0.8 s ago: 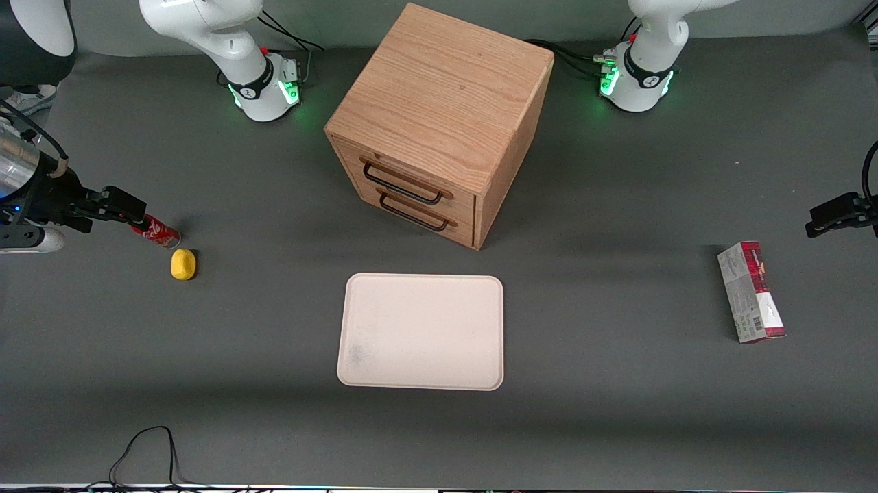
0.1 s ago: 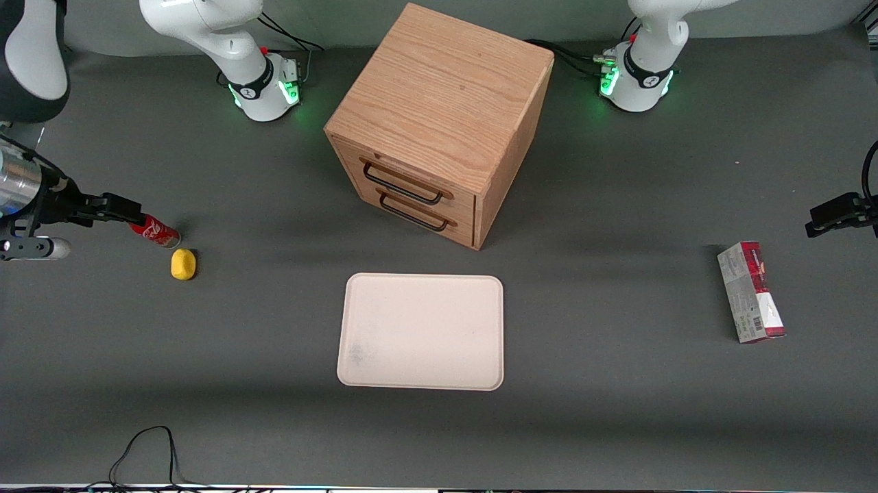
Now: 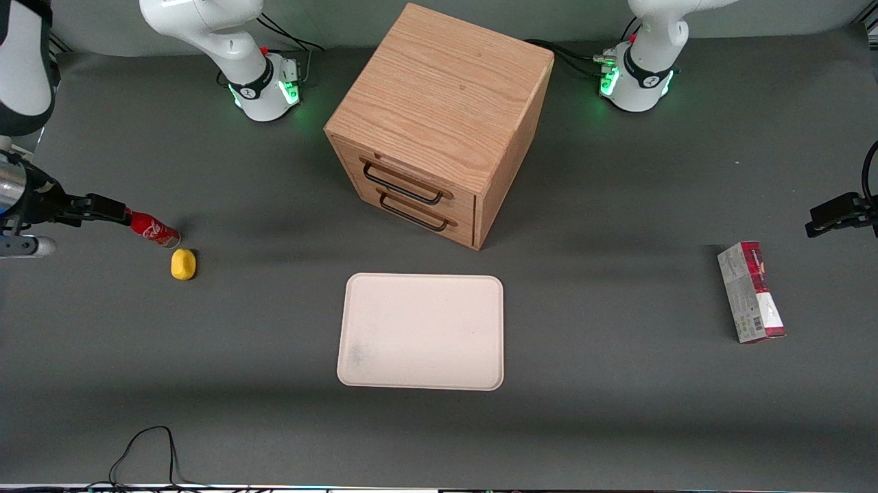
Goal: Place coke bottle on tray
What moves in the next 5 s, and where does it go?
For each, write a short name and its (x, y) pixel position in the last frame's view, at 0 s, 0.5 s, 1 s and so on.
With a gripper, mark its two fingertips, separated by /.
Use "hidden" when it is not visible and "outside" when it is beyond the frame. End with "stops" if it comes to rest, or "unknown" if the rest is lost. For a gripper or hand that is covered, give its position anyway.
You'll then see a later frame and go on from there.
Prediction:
red coke bottle: (151, 229) (151, 229) (151, 229) (151, 229) (151, 229) (146, 235) (137, 245) (128, 255) (185, 282) (287, 321) (362, 354)
gripper: (86, 223)/(132, 222) (95, 213)/(134, 210) (108, 214)/(144, 210) (110, 220)/(146, 216) (121, 221)/(143, 219) (127, 219)/(140, 218) (85, 234)/(101, 233) (65, 246)/(85, 245) (173, 255)/(193, 254) (305, 316)/(323, 316) (345, 347)/(360, 346)

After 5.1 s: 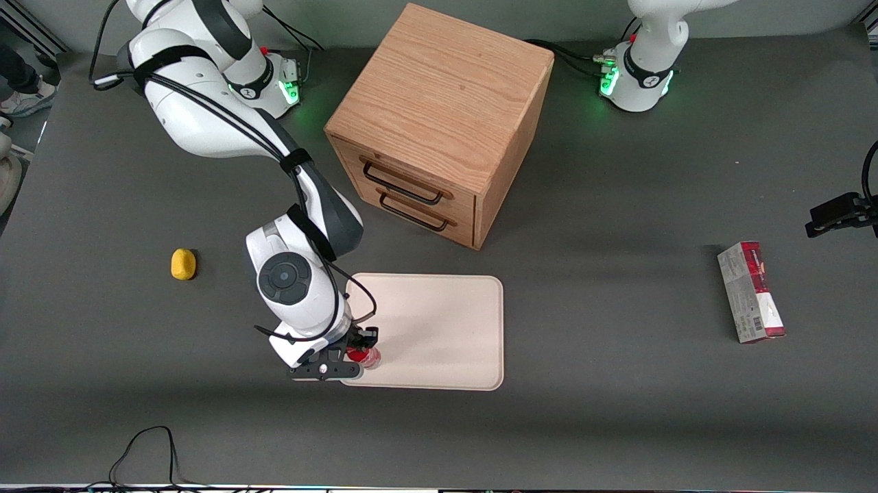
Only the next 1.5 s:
gripper: (347, 349)/(362, 349) (336, 355)/(372, 355) (246, 332)/(294, 329) (125, 244)/(173, 241)

